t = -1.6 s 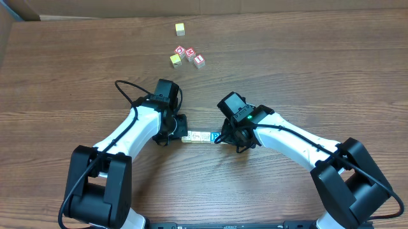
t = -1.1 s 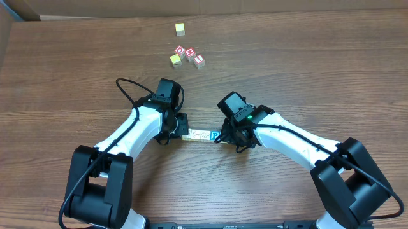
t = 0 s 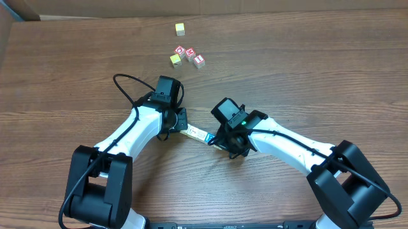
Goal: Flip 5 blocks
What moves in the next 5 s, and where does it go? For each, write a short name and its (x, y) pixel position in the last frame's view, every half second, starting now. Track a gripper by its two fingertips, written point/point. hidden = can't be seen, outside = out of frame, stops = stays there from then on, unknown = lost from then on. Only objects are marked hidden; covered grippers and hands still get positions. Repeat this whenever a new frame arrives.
white wooden block: (185, 129) (184, 126) (184, 124) (184, 122) (184, 121) stops
white wooden block: (193, 132) (191, 131) (189, 130) (187, 129) (185, 129) stops
white wooden block: (201, 136) (198, 137) (194, 137) (191, 137) (188, 137) stops
blue letter P block: (210, 140) (205, 142) (200, 144) (195, 145) (190, 146) hidden hidden hidden hidden hidden hidden
white block with yellow side: (219, 144) (212, 149) (206, 152) (199, 154) (192, 156) hidden hidden hidden hidden hidden hidden
robot's left gripper: (177, 125)/(177, 125) (177, 121)/(177, 121) (177, 118)/(177, 118) (178, 116)/(178, 116) (178, 116)/(179, 116) (179, 116)/(179, 116) (179, 115)/(179, 115) (175, 106)/(175, 106) (175, 106)/(175, 106) (177, 112)/(177, 112) (179, 112)/(179, 112)
robot's right gripper: (224, 145)/(224, 145) (218, 152)/(218, 152) (209, 156)/(209, 157) (202, 159)/(206, 163) (196, 161)/(199, 166) (193, 163)/(197, 168) (193, 165)/(195, 168) (195, 168)/(195, 168) (198, 167)/(198, 167) (196, 168)/(196, 168) (193, 168)/(194, 169)

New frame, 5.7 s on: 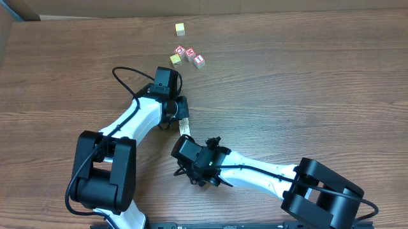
robot's left gripper: (179, 112)/(179, 112) (179, 111)/(179, 111) (179, 108)/(179, 108) (153, 96)/(153, 96) (142, 113)/(142, 112) (143, 119)/(143, 118) stops
robot's right gripper: (187, 166)/(188, 167) (185, 163)/(186, 165) (181, 169)/(181, 169) (198, 153)/(198, 153) (204, 150)/(204, 150) (196, 154)/(196, 154) stops

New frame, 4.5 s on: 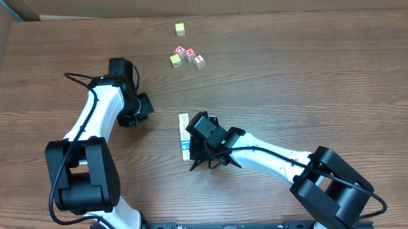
robot's left gripper: (143, 118)/(143, 118) (143, 118)/(143, 118) (144, 117)/(145, 117) (134, 118)/(161, 111) stops
robot's right gripper: (197, 151)/(197, 151) (194, 151)/(194, 151) (208, 152)/(209, 152) (221, 113)/(249, 110) (235, 104)/(264, 103) (235, 104)/(264, 103) (236, 98)/(265, 96) (267, 82)/(303, 75) (356, 141)/(400, 128) (352, 145)/(395, 134) (338, 141)/(380, 126)

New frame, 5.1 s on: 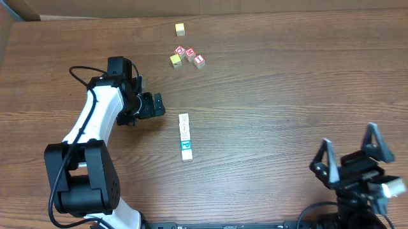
robot's left gripper: (134, 118)/(161, 111) (134, 118)/(161, 111) (134, 118)/(161, 111) (134, 118)/(161, 111) (134, 118)/(161, 111) (123, 102)/(154, 95) (94, 107)/(134, 103) (108, 146)/(145, 143) (85, 122)/(131, 130) (90, 130)/(136, 139) (106, 126)/(142, 128)
robot's right gripper: (328, 138)/(370, 124) (296, 130)/(329, 123) stops

